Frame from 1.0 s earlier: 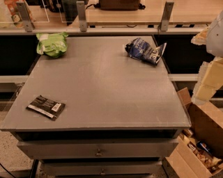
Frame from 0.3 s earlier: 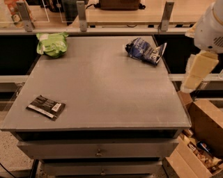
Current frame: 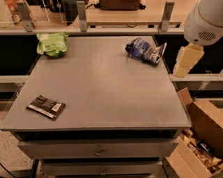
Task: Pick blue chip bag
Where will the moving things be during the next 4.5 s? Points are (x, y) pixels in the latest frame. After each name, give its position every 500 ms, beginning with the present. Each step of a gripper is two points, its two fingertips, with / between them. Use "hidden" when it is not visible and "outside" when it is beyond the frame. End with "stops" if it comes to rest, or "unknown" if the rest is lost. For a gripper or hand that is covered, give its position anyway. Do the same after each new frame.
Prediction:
robot gripper: (175, 78)/(180, 27) (166, 64)/(173, 21) (158, 58)/(165, 21) (151, 55)/(159, 24) (143, 55)/(154, 27) (139, 58)/(151, 33) (136, 59)/(147, 37) (134, 60)/(144, 40) (132, 58)/(138, 47) (133, 54)/(136, 49)

